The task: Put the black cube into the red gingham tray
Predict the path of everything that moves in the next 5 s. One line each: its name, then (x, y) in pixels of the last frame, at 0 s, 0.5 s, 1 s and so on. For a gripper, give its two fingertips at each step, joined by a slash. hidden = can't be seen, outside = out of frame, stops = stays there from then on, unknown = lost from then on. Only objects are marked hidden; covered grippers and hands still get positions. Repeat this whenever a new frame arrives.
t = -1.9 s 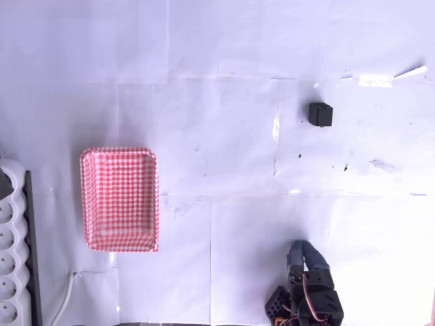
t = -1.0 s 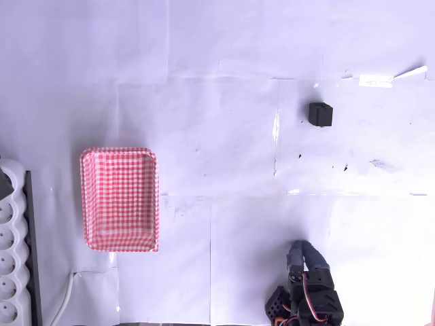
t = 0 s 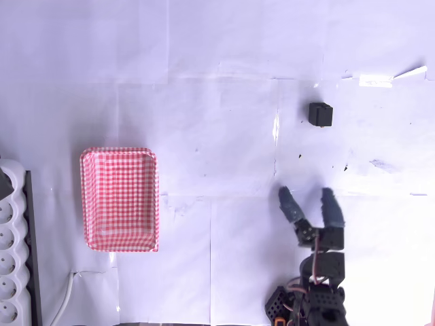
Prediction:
robot gripper: (283, 188)/(326, 190) (276, 170)/(332, 165) (277, 157)/(336, 151) (275, 148)/(338, 137) (276, 133)/(340, 121) (278, 121)/(341, 109) (281, 116)/(341, 107) (281, 113)/(340, 104) (288, 109)/(337, 103) (302, 103)/(333, 104) (305, 103)/(330, 106)

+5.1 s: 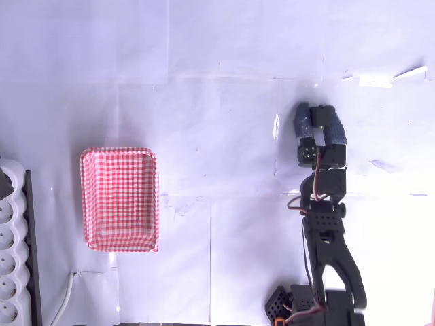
black cube: (320, 117) (312, 152) (197, 240) (124, 216) (126, 205) (126, 198) stops
robot gripper: (304, 104)/(330, 107) (294, 151)/(317, 148) (184, 238)/(206, 230) (116, 220)/(135, 203) (108, 220)/(132, 197) (145, 217)/(169, 196) (251, 210)/(264, 203) (296, 222)/(304, 222) (297, 240)/(304, 240) stops

